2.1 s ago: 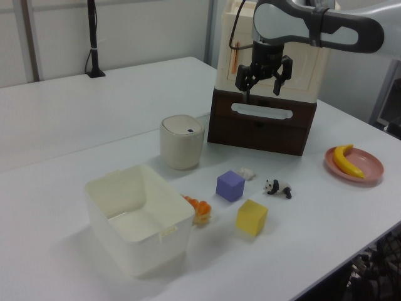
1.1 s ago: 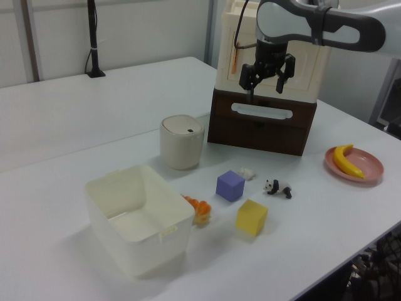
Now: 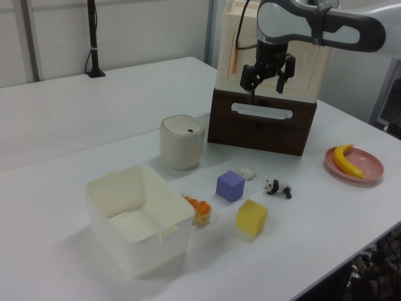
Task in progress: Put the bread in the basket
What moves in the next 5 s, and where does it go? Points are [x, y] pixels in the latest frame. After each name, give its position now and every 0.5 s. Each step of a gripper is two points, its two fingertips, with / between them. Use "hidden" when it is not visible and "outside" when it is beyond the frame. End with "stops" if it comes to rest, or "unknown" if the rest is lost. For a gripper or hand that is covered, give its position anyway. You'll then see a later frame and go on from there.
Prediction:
white plastic basket: [139, 219] [139, 219] [139, 219] [139, 219] [139, 219] [139, 219] [140, 213] [138, 205] [118, 218] stops
gripper: [279, 92]/[252, 100] [282, 94]/[255, 103] [251, 114]/[227, 127] [239, 140]/[215, 158] [227, 159]/[207, 177] [208, 170]/[194, 192] [205, 184]/[197, 207] [206, 187]/[198, 209] [200, 170]/[191, 192] [204, 174]/[196, 196] [206, 184]/[200, 206]

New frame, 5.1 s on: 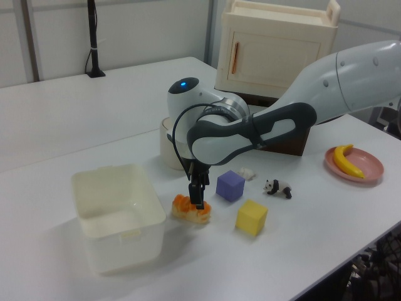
orange bread loaf: [191, 209] [191, 209] [191, 209] [191, 209] [191, 209] [191, 209] [191, 209] [190, 209] [188, 209] [187, 174] [181, 144]
gripper: [206, 184]/[200, 207] [207, 188]/[204, 211] [210, 190]/[207, 210] [209, 190]/[207, 212] [204, 193]/[202, 216] [191, 189]/[188, 212] [189, 190]/[185, 213] [191, 203]/[188, 224] [188, 210]/[187, 215] [187, 176]/[186, 179] [184, 142]/[181, 145]

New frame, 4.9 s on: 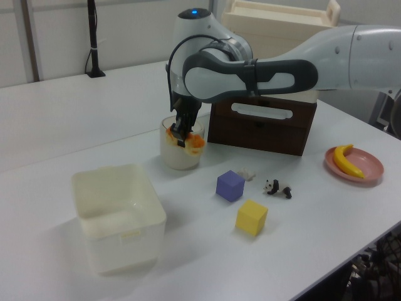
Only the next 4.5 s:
orange bread loaf: [185, 140] [157, 162] [136, 184] [120, 214] [106, 238] stops
gripper: [185, 143]/[183, 146] [160, 160]/[157, 163] [134, 184]/[131, 188] [132, 191]/[123, 201] [138, 181]/[117, 204] [178, 123]/[156, 139] [277, 89]/[254, 101] [287, 96]/[263, 108] [285, 90]/[257, 99] [294, 74]/[265, 84]

